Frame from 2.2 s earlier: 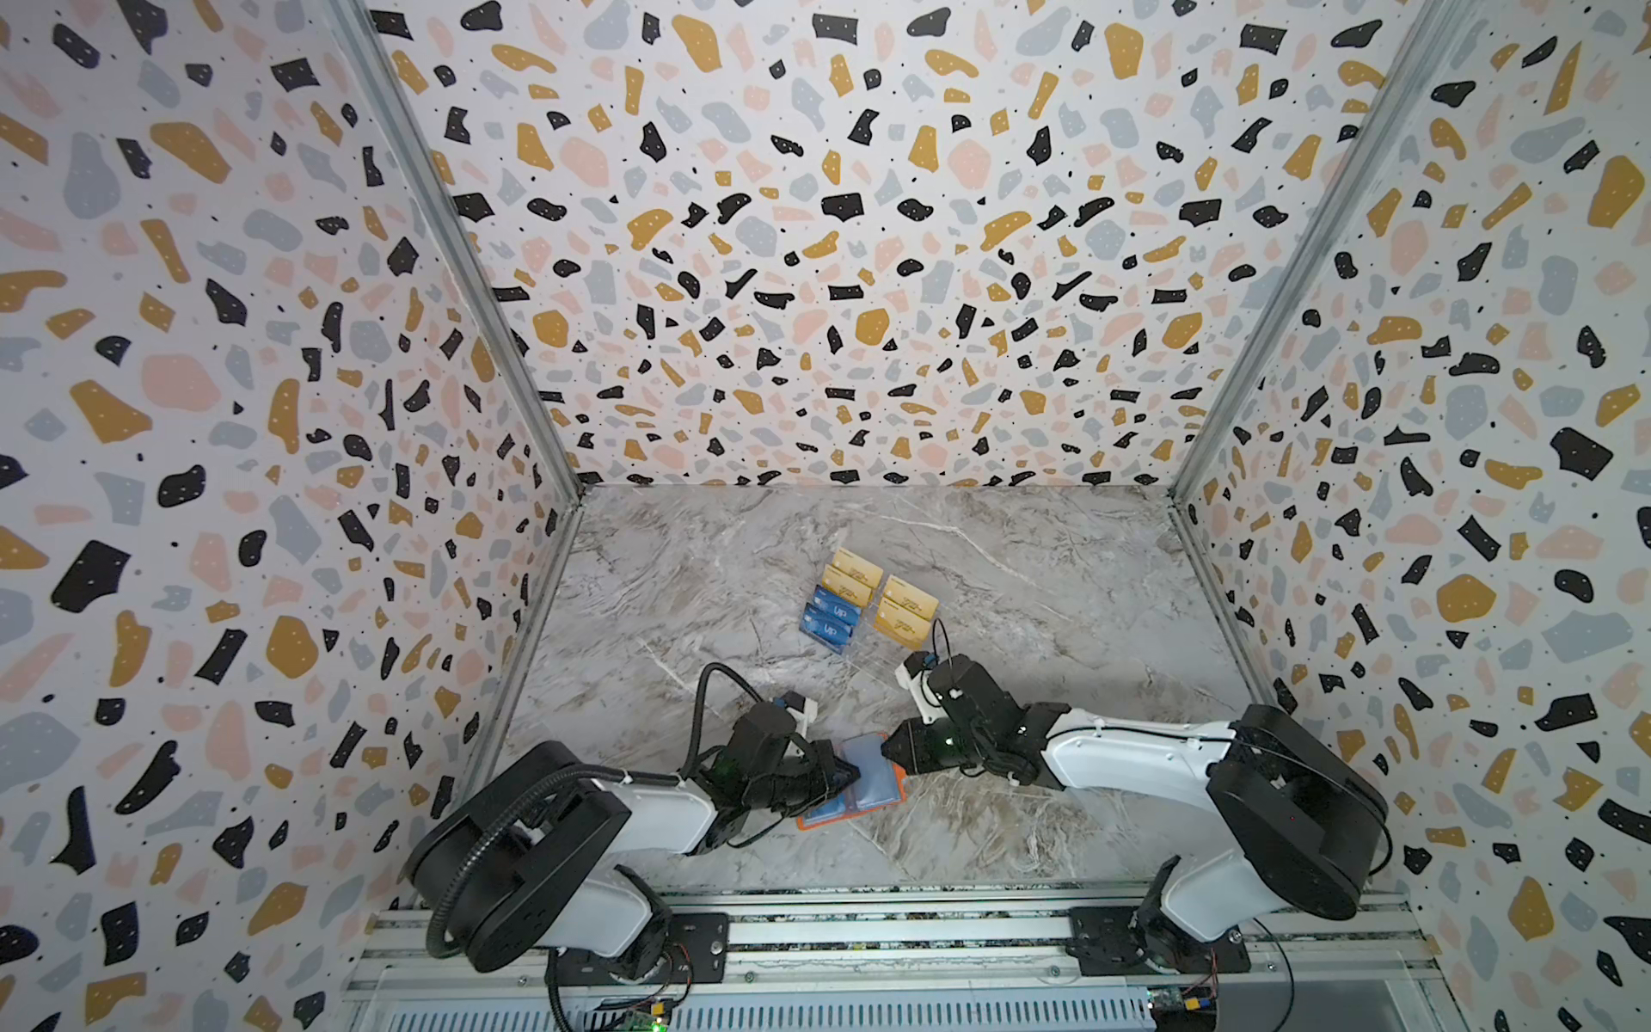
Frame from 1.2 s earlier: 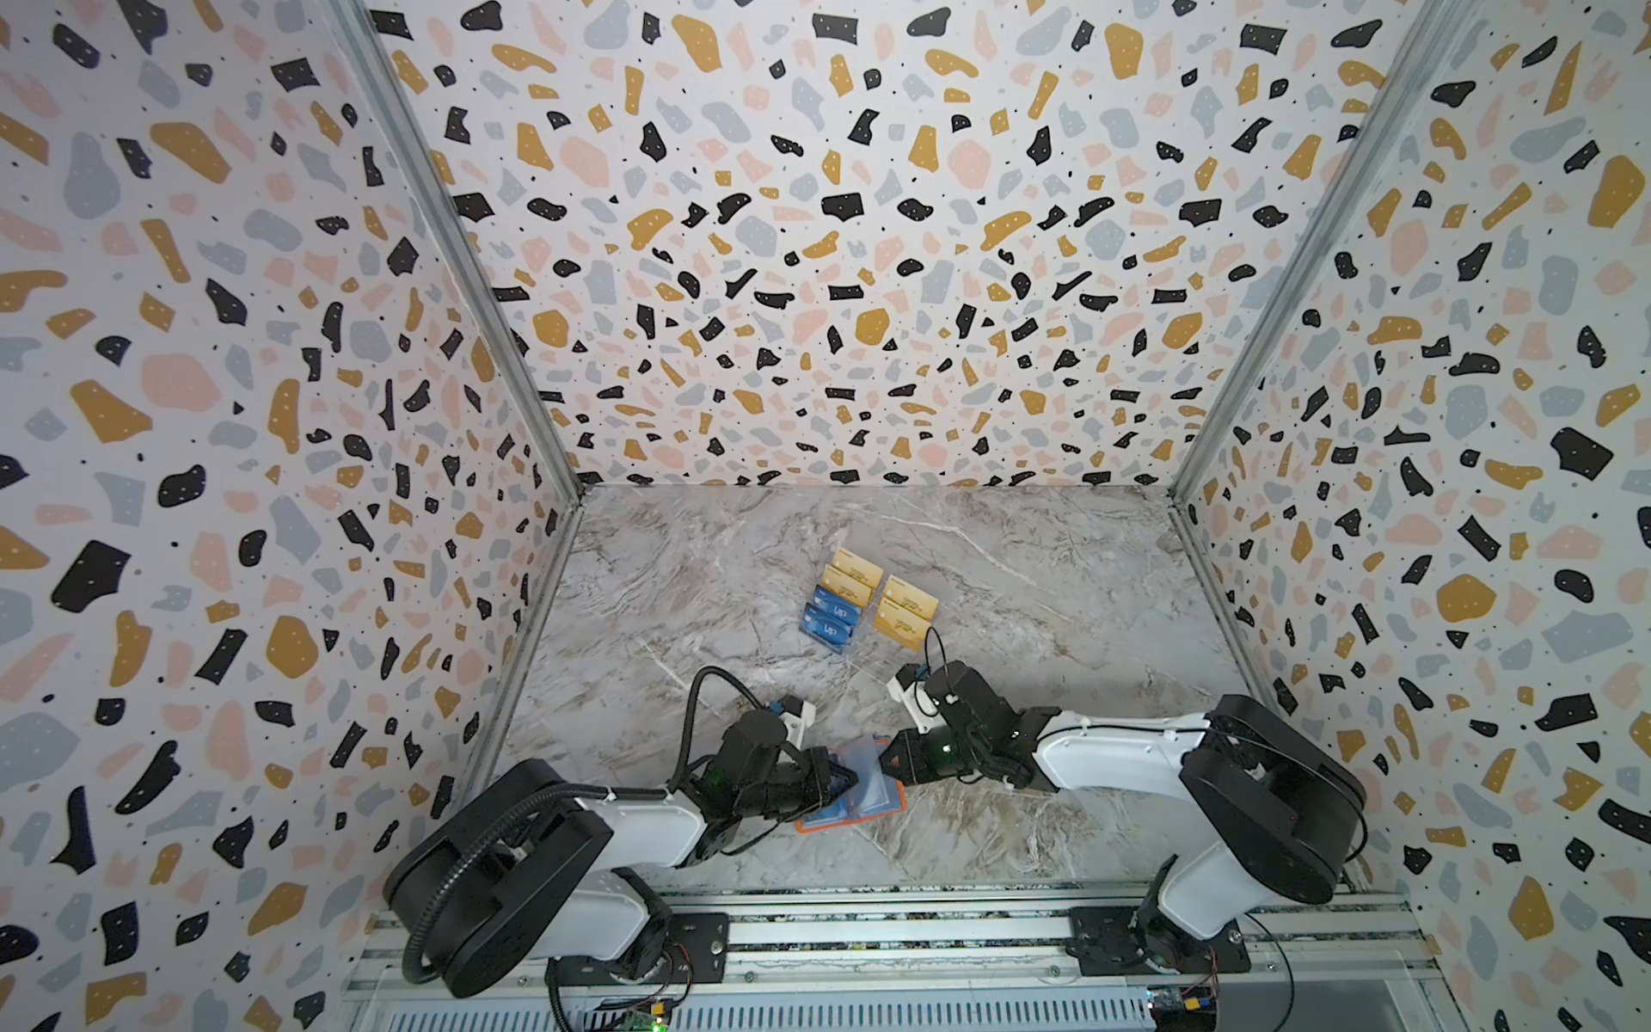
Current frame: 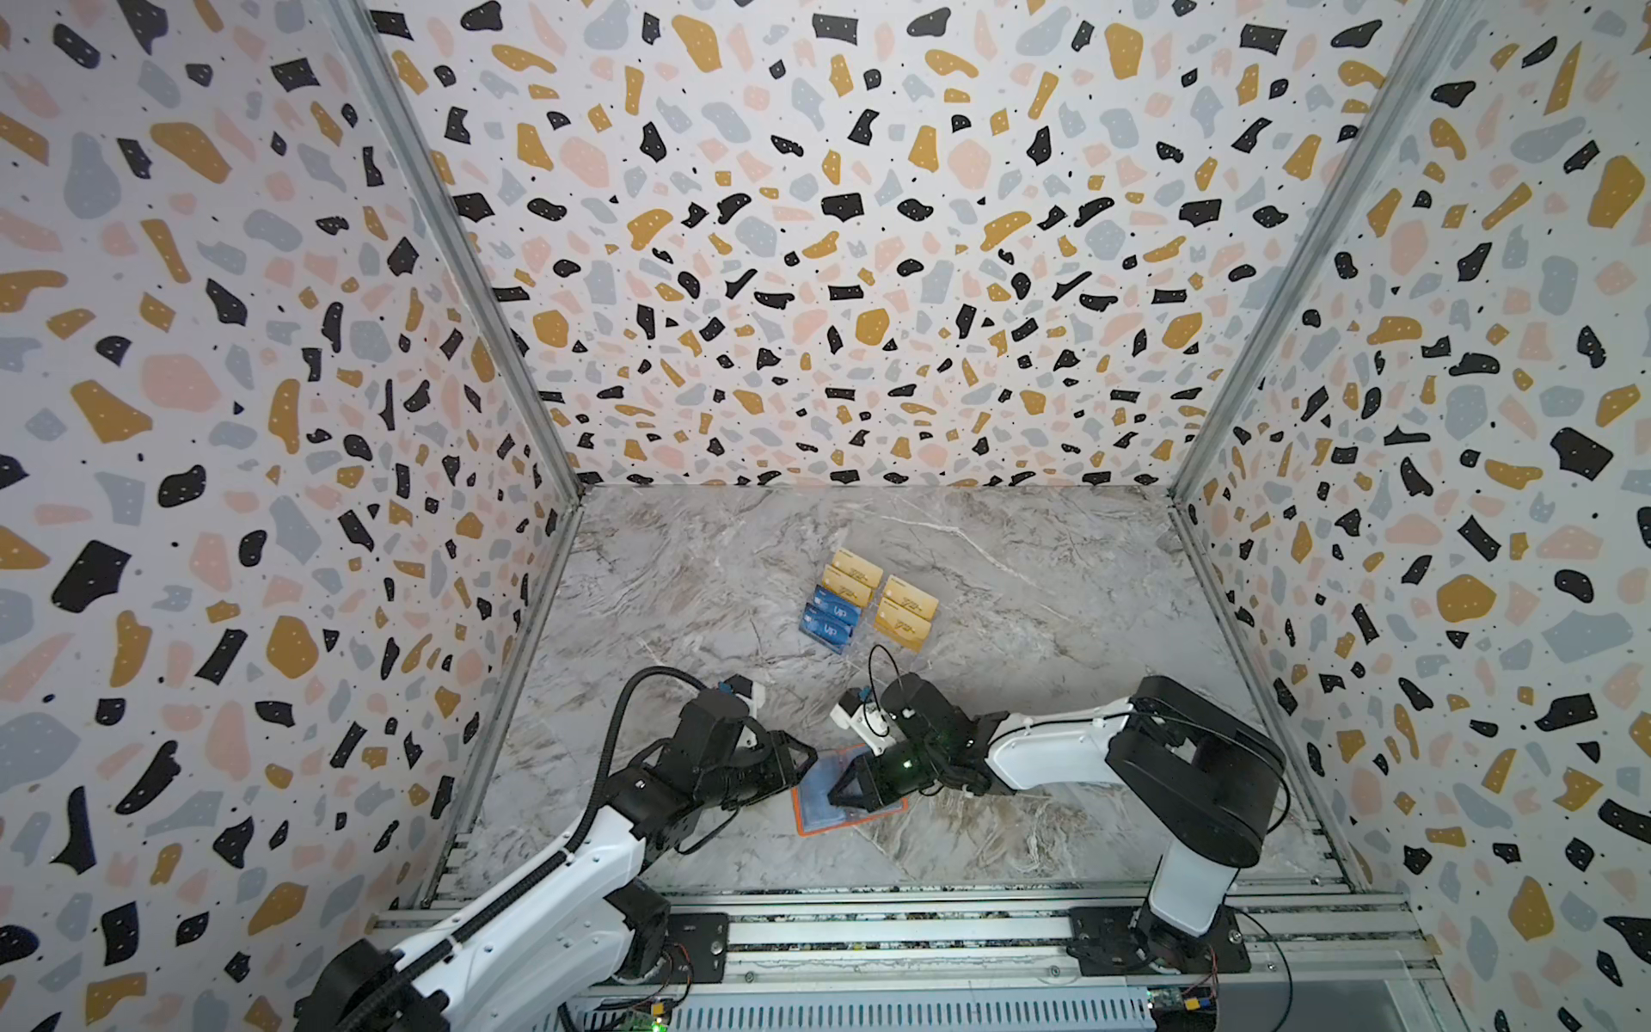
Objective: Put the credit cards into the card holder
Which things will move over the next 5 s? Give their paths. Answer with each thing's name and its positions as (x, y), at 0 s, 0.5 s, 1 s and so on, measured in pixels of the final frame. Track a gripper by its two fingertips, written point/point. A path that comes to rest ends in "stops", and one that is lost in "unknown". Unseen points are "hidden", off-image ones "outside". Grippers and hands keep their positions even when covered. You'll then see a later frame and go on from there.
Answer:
robot's right gripper: (831, 798)/(833, 797) (825, 751)/(829, 750) (818, 606)/(826, 603) (820, 612)/(832, 607) (809, 630)/(825, 620) (811, 629)/(827, 618) (809, 619)/(825, 609) (815, 601)/(831, 590) (816, 614)/(830, 604) (816, 624)/(830, 614) (818, 623)/(824, 618)

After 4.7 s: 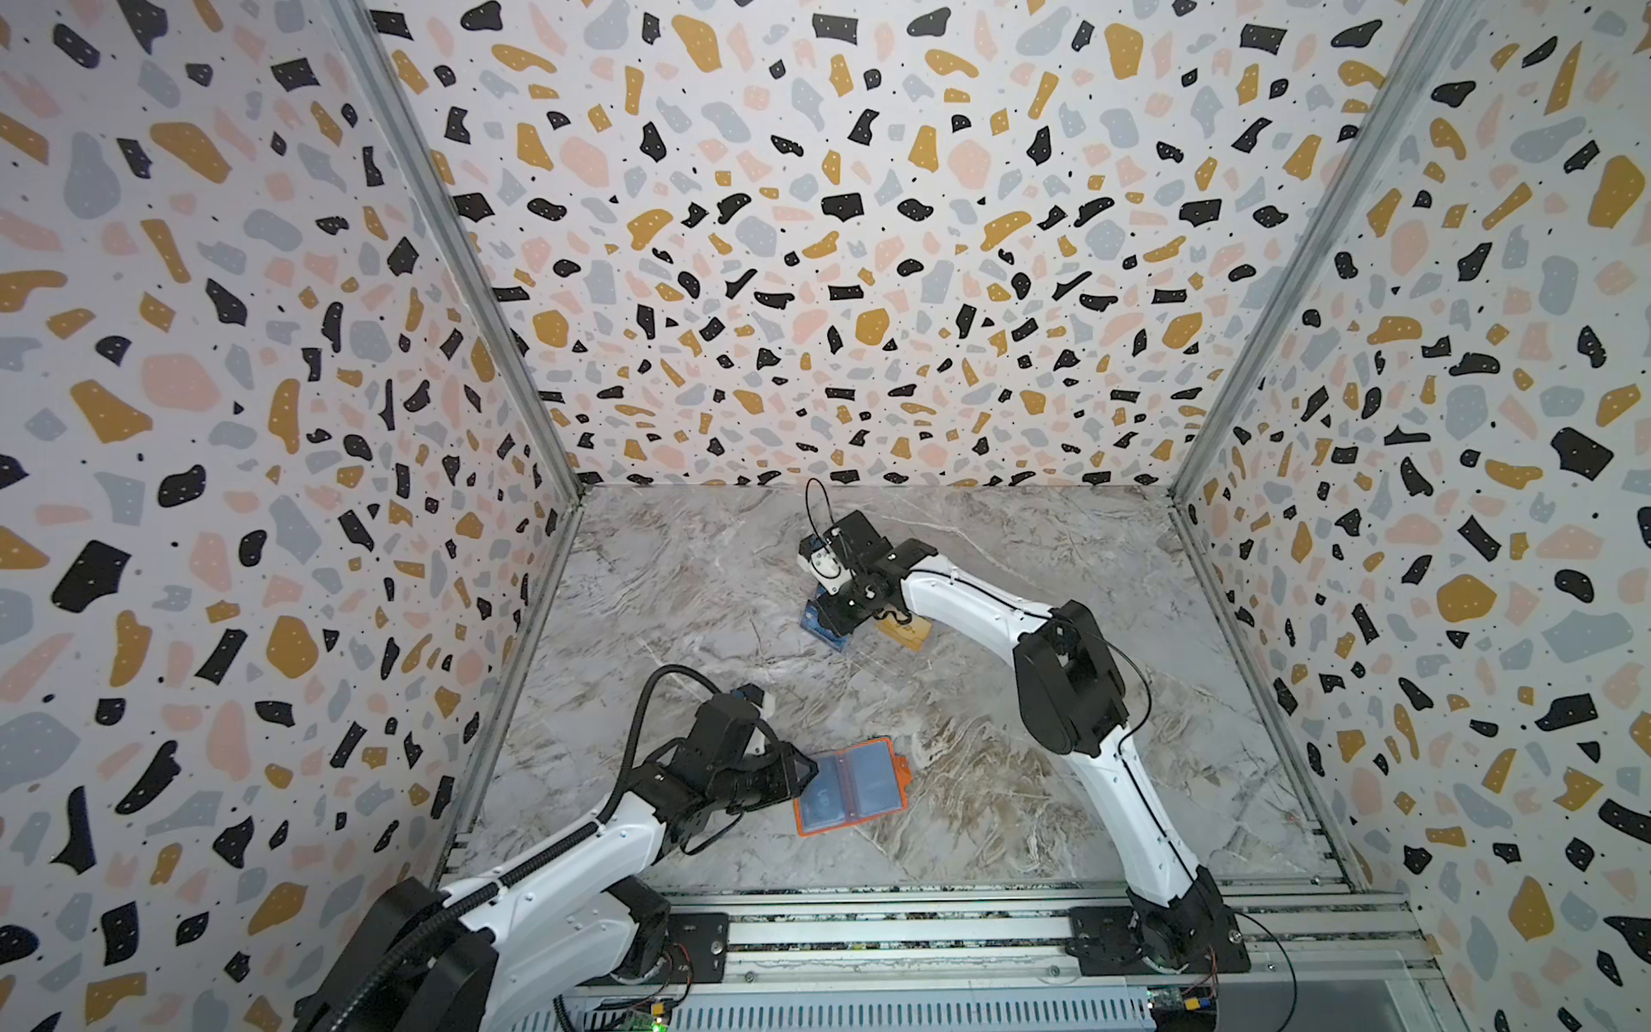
blue credit card: (825, 627) (823, 624) (821, 621) (830, 613) (863, 691) (869, 772) stops
robot's right gripper: (817, 623)/(826, 617) (819, 622)/(822, 619) (815, 621)/(815, 621) (821, 594)/(821, 594) (870, 676)/(871, 676) (873, 761)/(873, 761) (867, 769)/(868, 769) stops

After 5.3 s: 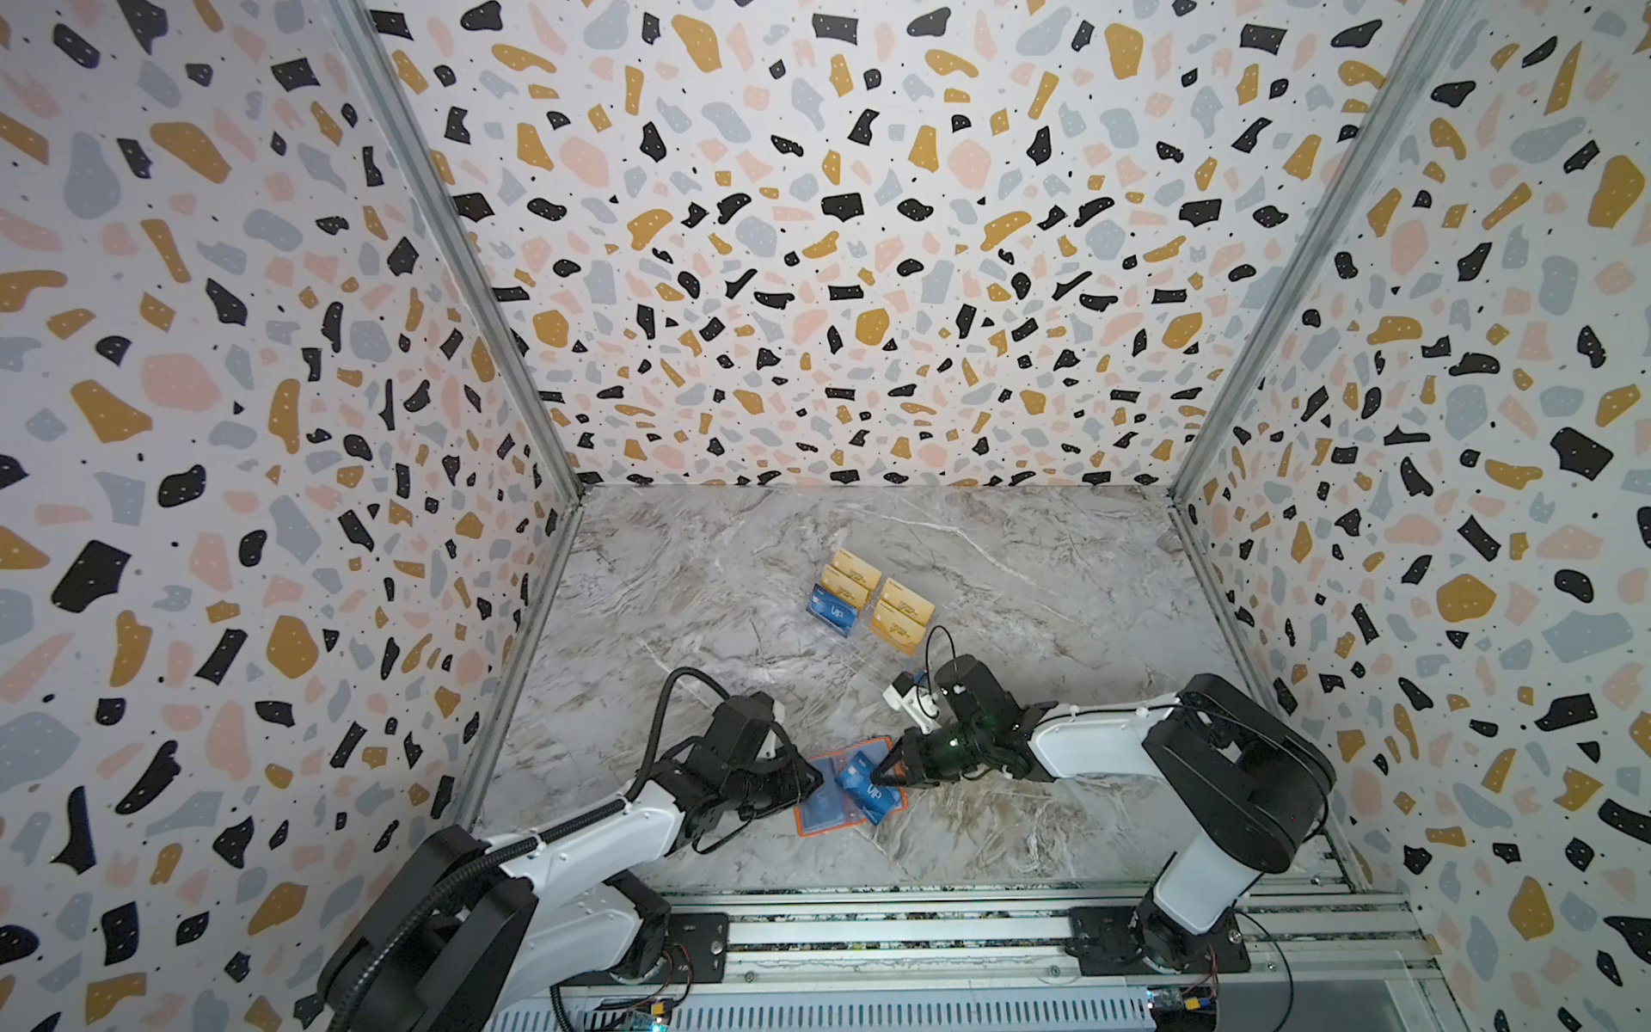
blue credit card: (867, 784) (863, 784) (861, 784) (860, 784) (859, 784) (854, 783) (846, 780) (837, 777) (834, 775) (829, 778) (818, 785)
robot's right gripper: (873, 780)/(873, 780) (865, 776)/(866, 776) (865, 775)/(865, 776) (870, 781)/(871, 781) (865, 779)/(865, 779) (860, 775)/(860, 775) (849, 764)/(849, 764) (838, 768)/(839, 768) (837, 774)/(849, 776) (831, 781)/(849, 780) (814, 791)/(831, 789)

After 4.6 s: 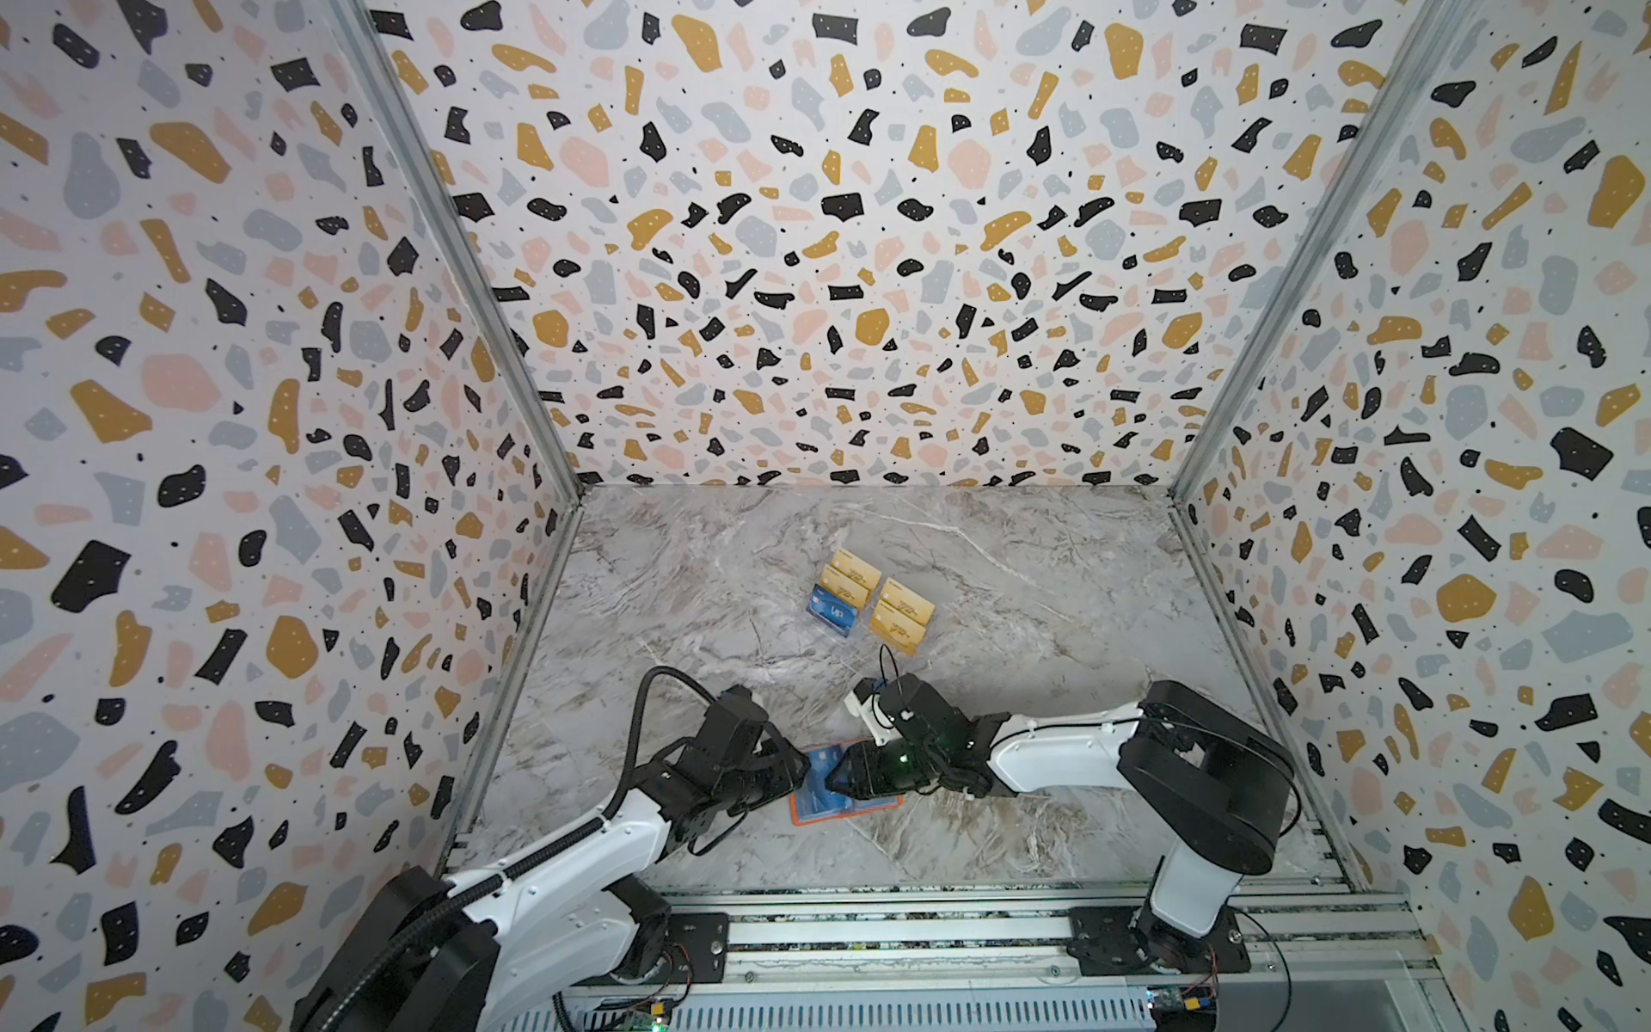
robot's left gripper: (788, 772)/(809, 763) (795, 773)/(815, 764) (768, 777)/(795, 767) (784, 773)/(807, 765) (784, 774)/(807, 766) (776, 766)/(802, 758) (810, 761)/(834, 754) (853, 768)/(875, 759) stops
robot's right gripper: (827, 785)/(844, 783) (810, 791)/(827, 789) (809, 791)/(826, 789) (808, 793)/(825, 792) (807, 794)/(825, 790) (811, 776)/(843, 766) (851, 758)/(866, 753) (891, 776)/(901, 773) stops

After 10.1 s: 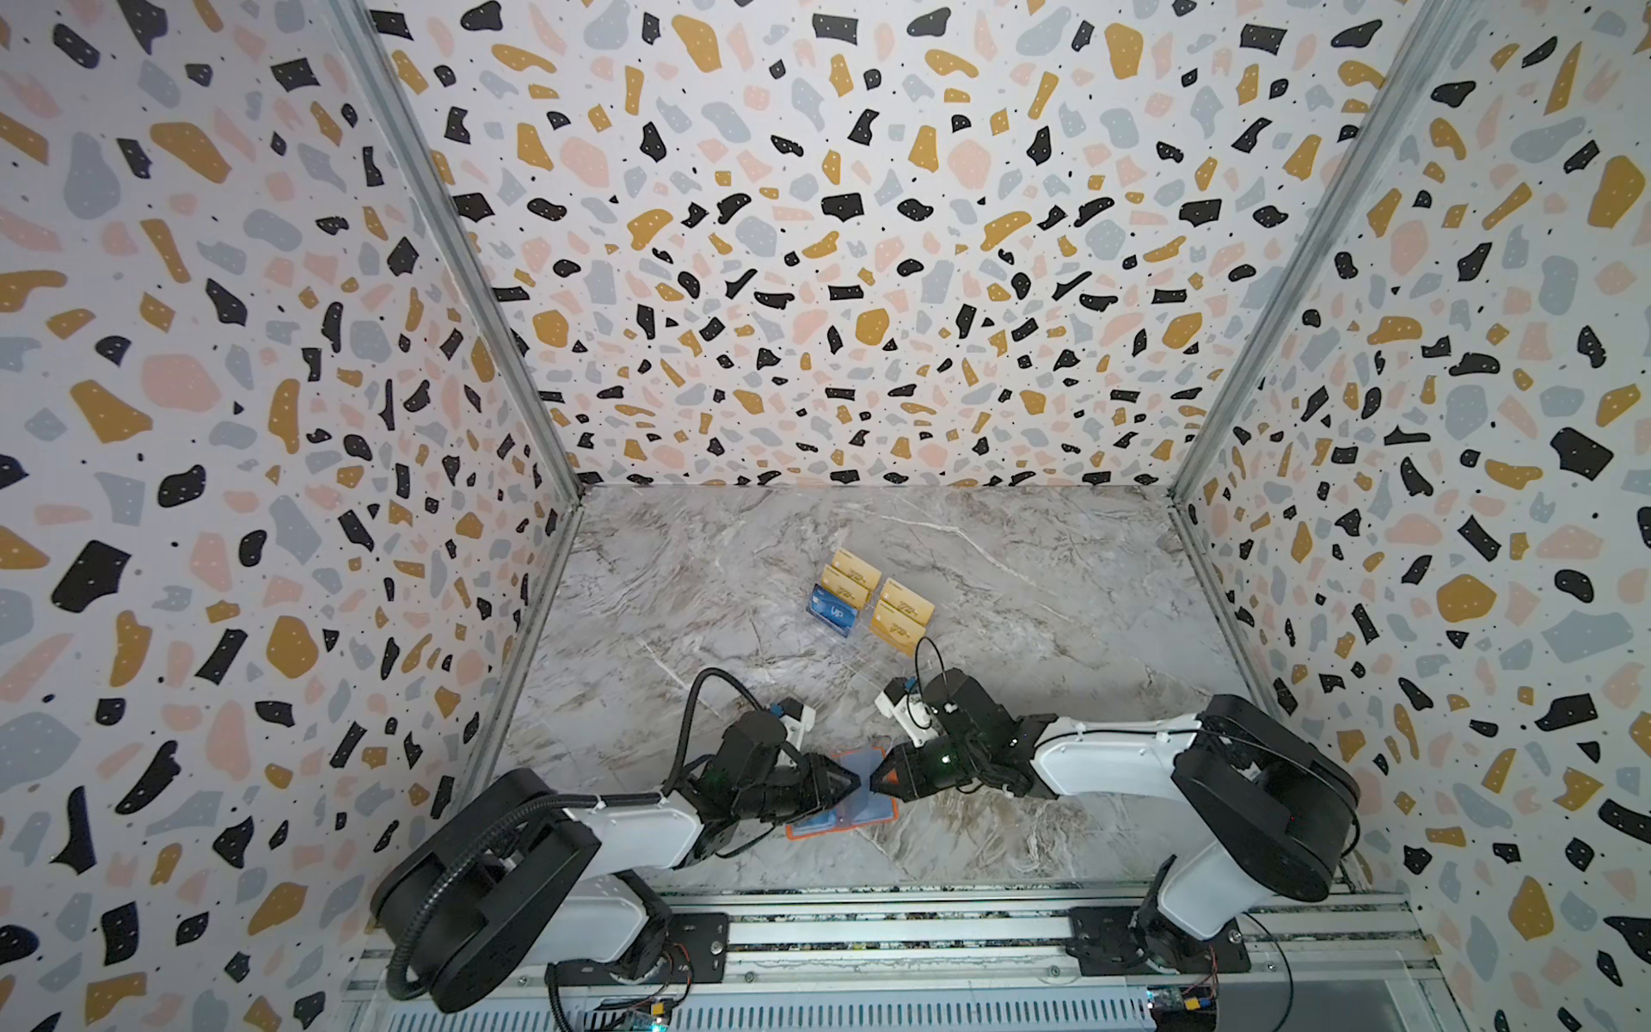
robot's left gripper: (847, 788)/(859, 782) (827, 784)/(848, 774) (792, 771)/(815, 762) (780, 791)/(803, 782) (790, 782)/(806, 777) (794, 753)/(812, 749) (807, 769)/(822, 764) stops
robot's right gripper: (869, 784)/(873, 783) (855, 783)/(859, 781) (828, 797)/(831, 796) (827, 798)/(830, 797) (834, 800)/(837, 799) (818, 735)/(823, 733) (807, 611)/(814, 607) (815, 581)/(826, 575) (824, 589)/(837, 583) (818, 609)/(831, 601) (819, 609)/(827, 604)

